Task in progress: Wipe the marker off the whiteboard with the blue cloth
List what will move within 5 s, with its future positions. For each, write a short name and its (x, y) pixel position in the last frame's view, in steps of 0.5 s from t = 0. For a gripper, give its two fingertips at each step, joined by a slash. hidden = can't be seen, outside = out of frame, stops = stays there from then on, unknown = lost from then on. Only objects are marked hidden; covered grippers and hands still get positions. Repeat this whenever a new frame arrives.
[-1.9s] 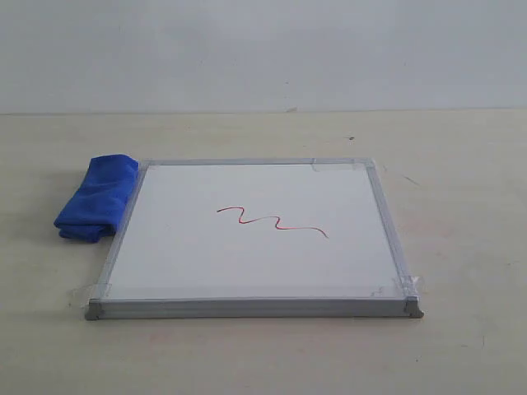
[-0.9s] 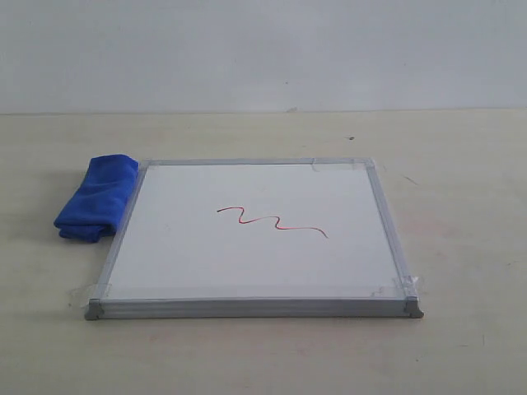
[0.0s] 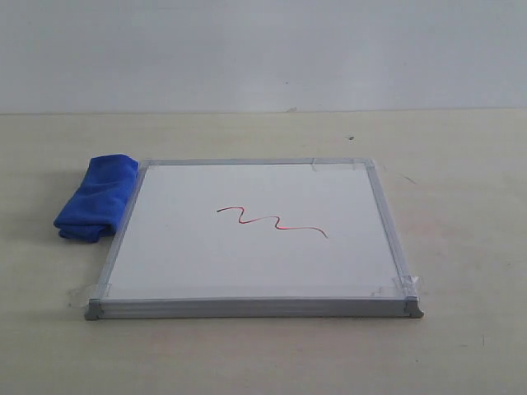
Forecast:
blue cloth: (98, 198) (98, 198) (98, 198) (98, 199) (112, 198) (171, 188) (237, 203) (228, 211) (224, 217) (258, 232) (300, 237)
robot's left gripper: outside (55, 135)/(66, 135) (72, 190)/(111, 185) (86, 193)/(123, 189) (109, 194)/(115, 194) (189, 138)/(195, 136) (215, 202)/(222, 202) (266, 217)/(272, 218) (210, 205)/(216, 204) (261, 229)/(267, 229) (298, 231)/(304, 231)

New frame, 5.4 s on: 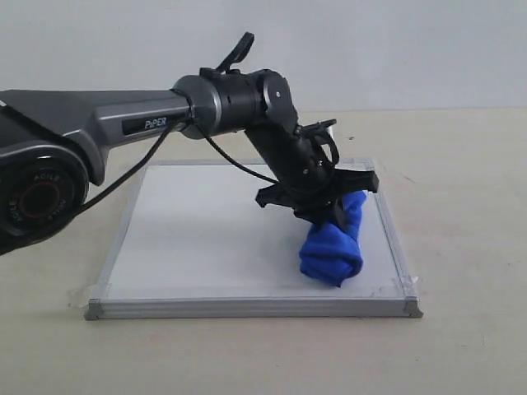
blue cloth: (334, 240) (328, 222) (390, 197) (414, 202) (418, 218) stops
robot's left gripper: (339, 232)/(345, 231) (308, 218)/(314, 217) (394, 173)/(401, 171) (417, 187)/(424, 184) (418, 211)/(424, 208) (418, 204)/(424, 200) (402, 215)/(453, 183) (396, 209)/(446, 173) (382, 105)/(387, 101) outside outside

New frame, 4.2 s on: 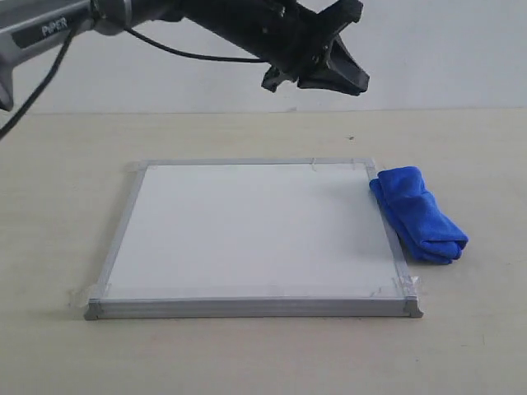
robot's left gripper: (371, 87)/(374, 85) outside outside outside outside outside outside outside stops

